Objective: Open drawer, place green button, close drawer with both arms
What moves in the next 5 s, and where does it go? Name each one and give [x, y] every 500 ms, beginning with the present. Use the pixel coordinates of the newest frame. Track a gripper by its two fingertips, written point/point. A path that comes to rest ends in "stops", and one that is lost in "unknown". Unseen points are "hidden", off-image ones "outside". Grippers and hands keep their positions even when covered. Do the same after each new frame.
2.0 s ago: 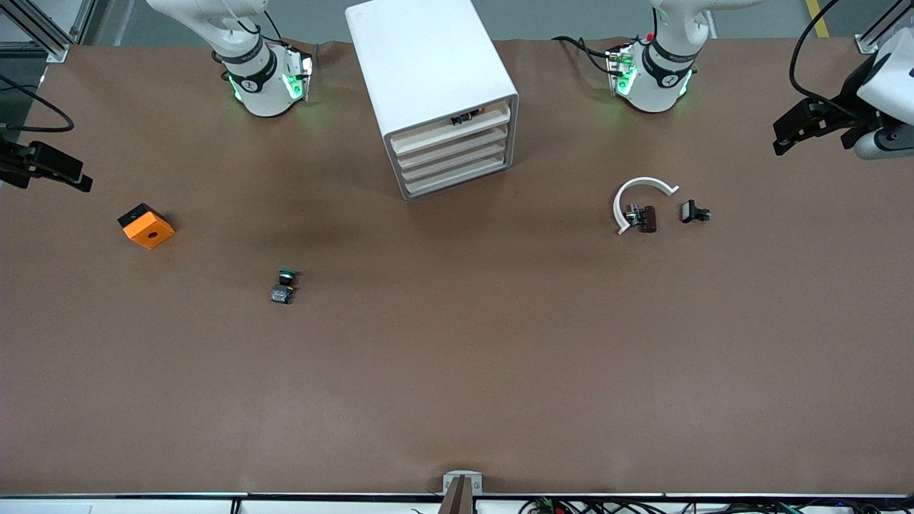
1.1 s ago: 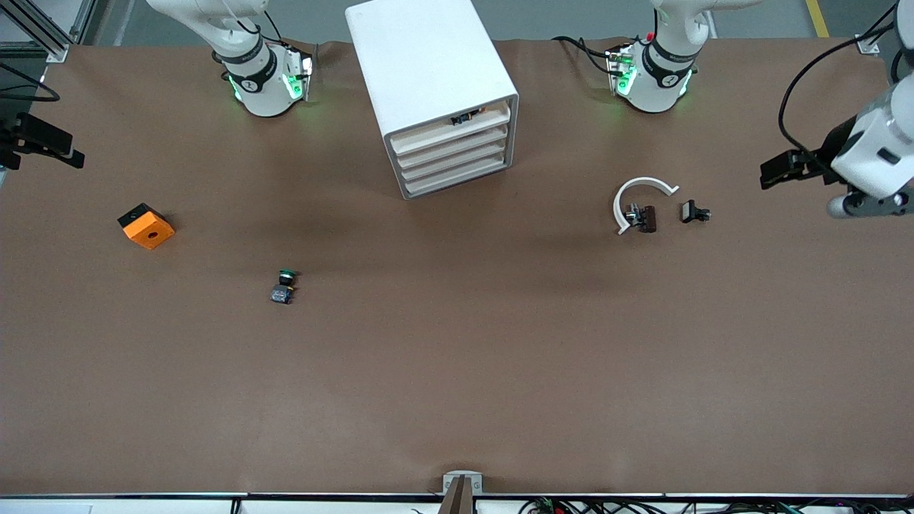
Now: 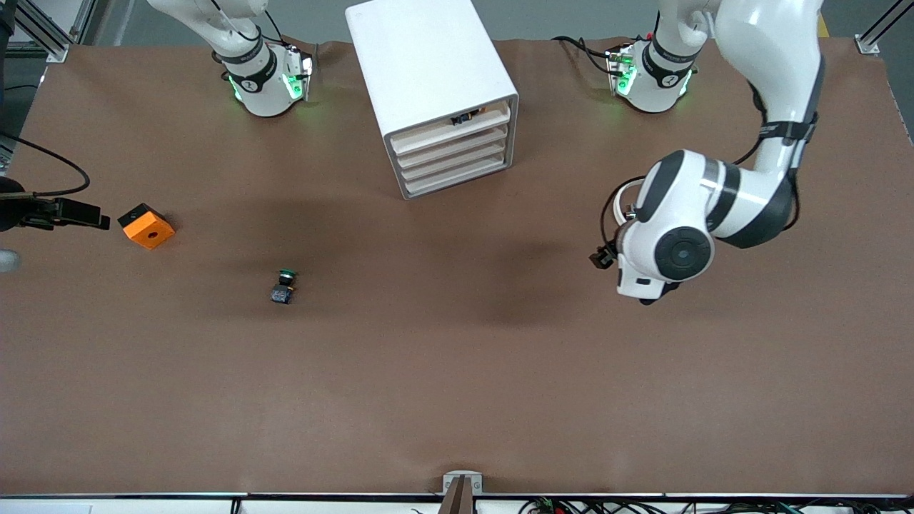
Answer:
robot's left gripper: [604, 250]/[640, 224] [555, 242]/[580, 211] [522, 237]/[534, 201] [493, 232]/[496, 196] [473, 220]/[475, 187] [467, 205]/[470, 175] [460, 190]/[463, 163] [458, 183]/[460, 159] [456, 174]/[456, 154] [454, 163]/[454, 154] [455, 162]/[455, 158]
robot's right gripper: [55, 224]/[106, 223] [112, 228]/[159, 241] [177, 240]/[221, 251] [205, 258]/[246, 263] [236, 266]/[274, 271] [258, 279]/[293, 285] [255, 287]/[289, 295] [260, 291]/[294, 299] [272, 293]/[291, 297] stops

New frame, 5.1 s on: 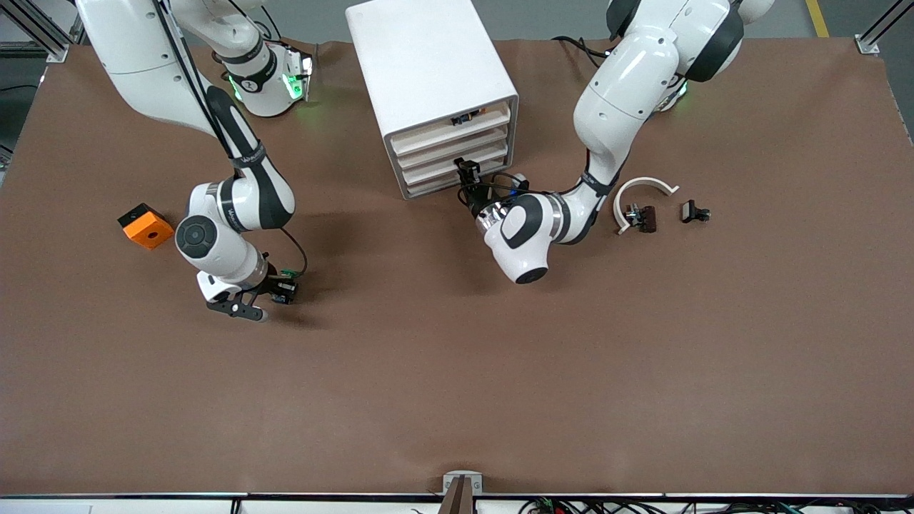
green push button: [284, 287] [284, 286] [291, 279] [327, 261] [382, 236] [421, 218] [452, 203] [482, 188] [487, 190] stops
white drawer: [441, 121] [447, 136] [451, 148] [454, 155] stops
robot's left gripper: [456, 163]/[456, 159] [462, 181]/[462, 177] [468, 194]/[468, 190] [473, 221]/[473, 203] [499, 270]/[498, 234] [546, 286]/[551, 241] [607, 273]/[625, 228] [668, 256]/[709, 222] [684, 256]/[733, 233] [627, 264]/[676, 250] [582, 264]/[627, 256]
robot's right gripper: [274, 293]/[289, 296] [274, 290]/[289, 294] [274, 283]/[288, 290] [312, 264]/[325, 274] [366, 240]/[378, 253] [419, 203]/[428, 217] [450, 181]/[457, 196] [473, 184]/[478, 199] [478, 187]/[482, 202] [484, 181]/[489, 196] [486, 172]/[495, 196]

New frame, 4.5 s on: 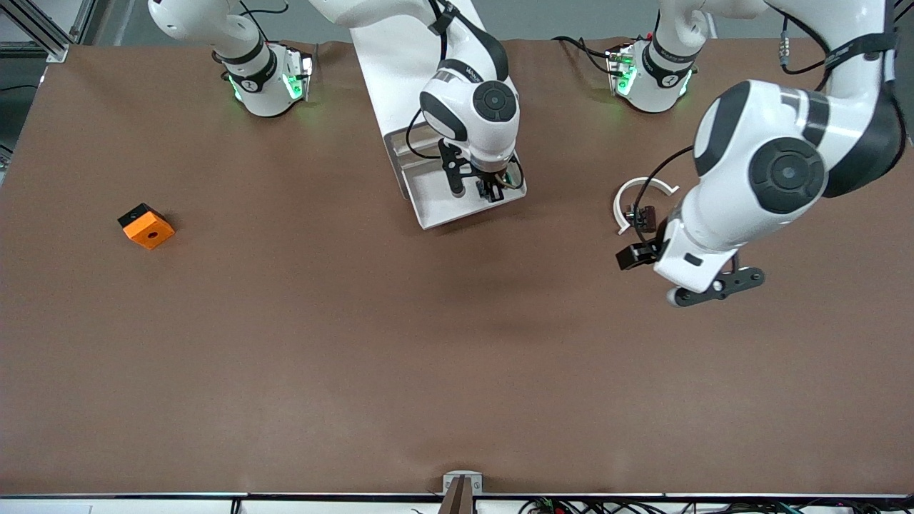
white drawer: [456, 161] [456, 161] [456, 161] [456, 161] [456, 161] [453, 153] [447, 136] [443, 127] [442, 122] stops
robot's left gripper: [627, 264]/[675, 250] [582, 264]/[626, 256] [551, 261]/[593, 255] [509, 255]/[548, 250] [486, 243]/[523, 234] [459, 218]/[495, 211] [438, 199]/[474, 192] [429, 188]/[463, 181] [422, 179]/[456, 172] [418, 193]/[453, 184] [470, 257]/[506, 243]
robot's right gripper: [484, 181]/[489, 196] [486, 172]/[495, 196] [471, 173]/[494, 203] [429, 206]/[466, 226] [308, 245]/[355, 251] [173, 240]/[224, 236] [115, 234]/[168, 229] [90, 224]/[146, 221] [36, 188]/[98, 188] [19, 177]/[84, 176] [14, 164]/[78, 163]

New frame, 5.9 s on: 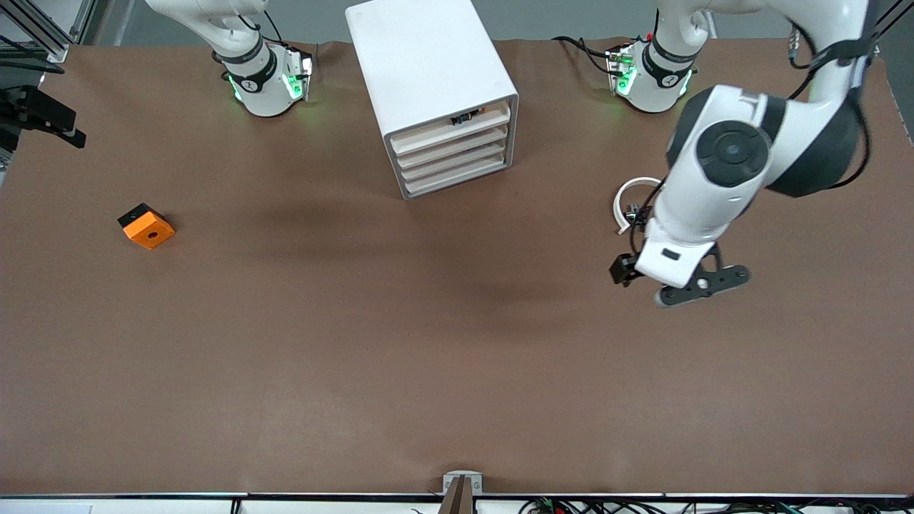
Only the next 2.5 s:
robot's left gripper: [623, 283]/[670, 268] [704, 240]/[761, 229] [768, 187]/[827, 182] [754, 154]/[815, 149] [756, 147]/[817, 143] [769, 162]/[830, 156]

